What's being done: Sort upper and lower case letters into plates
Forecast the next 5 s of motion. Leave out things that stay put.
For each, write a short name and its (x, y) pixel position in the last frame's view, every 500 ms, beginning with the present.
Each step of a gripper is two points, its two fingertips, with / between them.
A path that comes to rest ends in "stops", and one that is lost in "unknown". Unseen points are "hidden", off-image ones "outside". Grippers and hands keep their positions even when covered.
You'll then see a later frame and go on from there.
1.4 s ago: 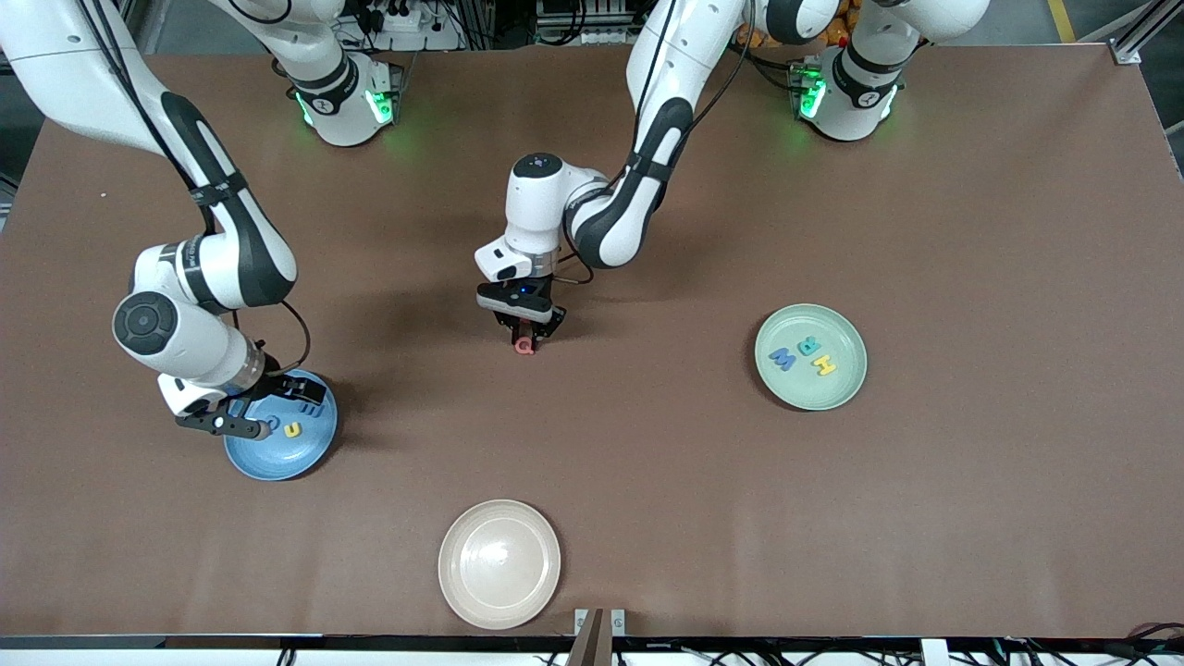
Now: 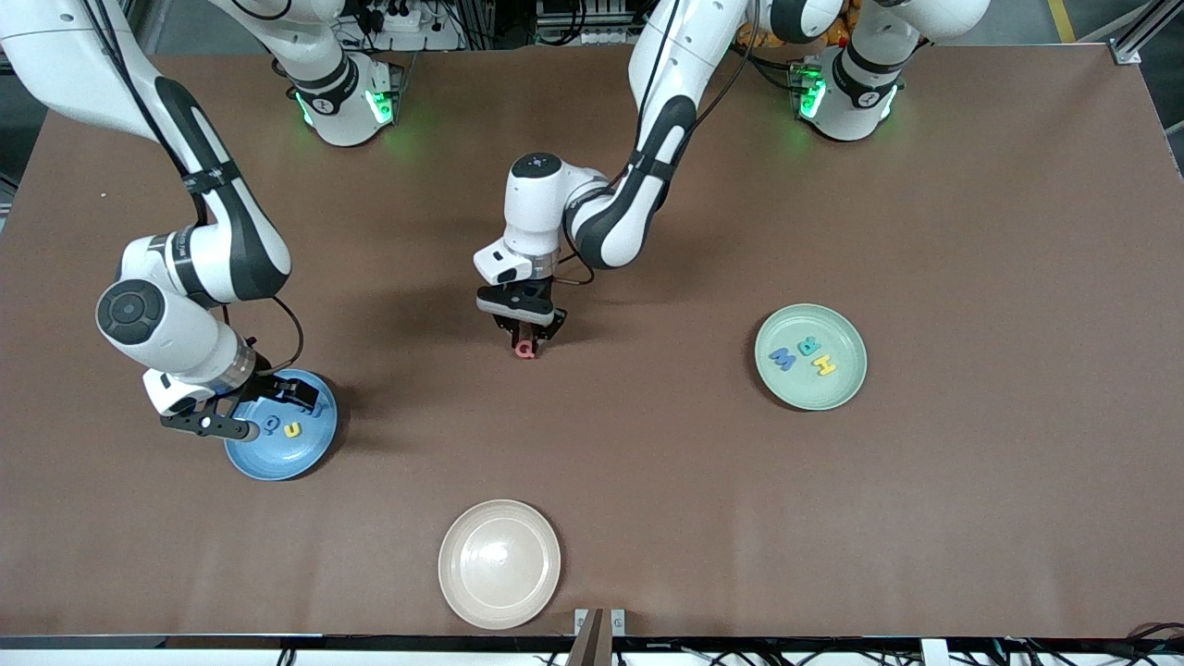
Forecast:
red letter Q: (525, 348) (559, 374) (621, 382) hidden hidden hidden hidden hidden (794, 331) stops
red letter w: hidden hidden (525, 314) (525, 314) (525, 314) (525, 314) (525, 314) (525, 314) (525, 314) (469, 354) (367, 398)
robot's left gripper: (515, 346)/(532, 350) (549, 371)/(566, 376) (609, 378)/(626, 384) (720, 337)/(738, 344) (788, 318)/(805, 326) (774, 314)/(810, 330) (787, 337)/(837, 357) (802, 369)/(859, 381) (826, 396)/(887, 399) (828, 402)/(889, 403) (845, 403)/(912, 404)
robot's right gripper: (259, 396)/(309, 404) (284, 390)/(335, 397) (397, 355)/(446, 365) (502, 304)/(547, 313) (503, 304)/(548, 311) (508, 301)/(553, 308) (508, 300)/(552, 307) (508, 306)/(544, 313) (523, 310)/(536, 313) (494, 336)/(508, 338) (352, 397)/(367, 398)

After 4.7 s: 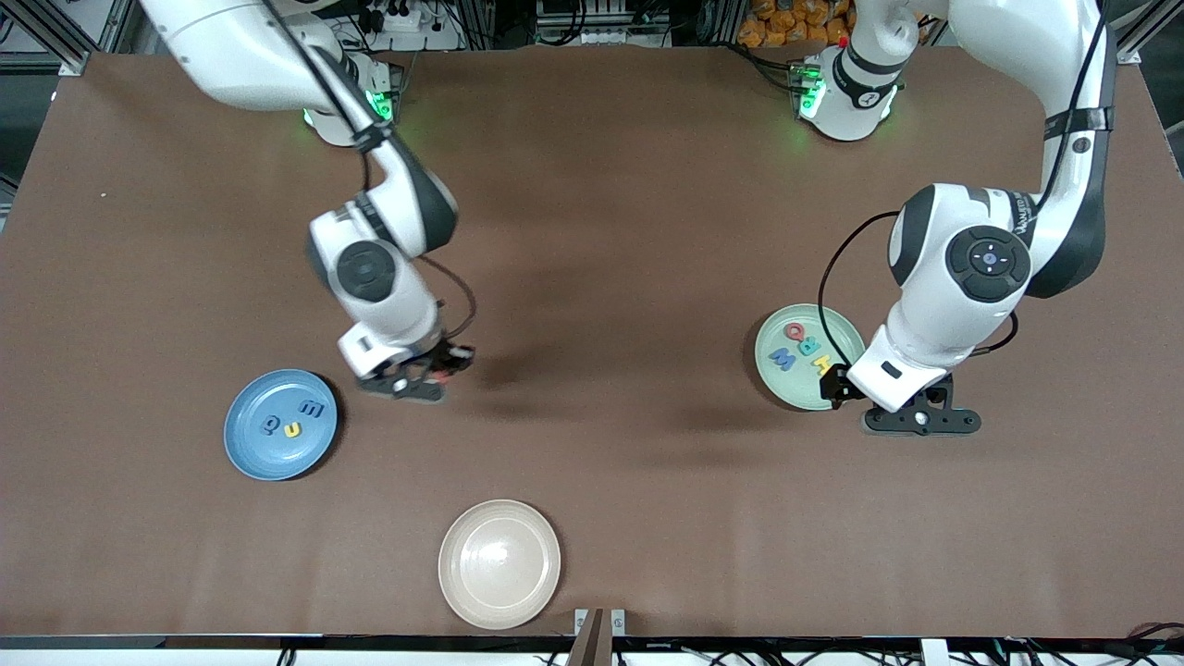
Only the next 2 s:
red letter w: (438, 376) (310, 416) (312, 425) stops
robot's left gripper: (836, 406)/(899, 407) (852, 400)/(920, 400) (898, 375)/(969, 370) (965, 330)/(1038, 323) (1006, 286)/(1082, 283)
robot's right gripper: (438, 366)/(453, 368) (301, 408)/(316, 409) (271, 420)/(308, 422) (207, 379)/(269, 375) (121, 287)/(194, 278)

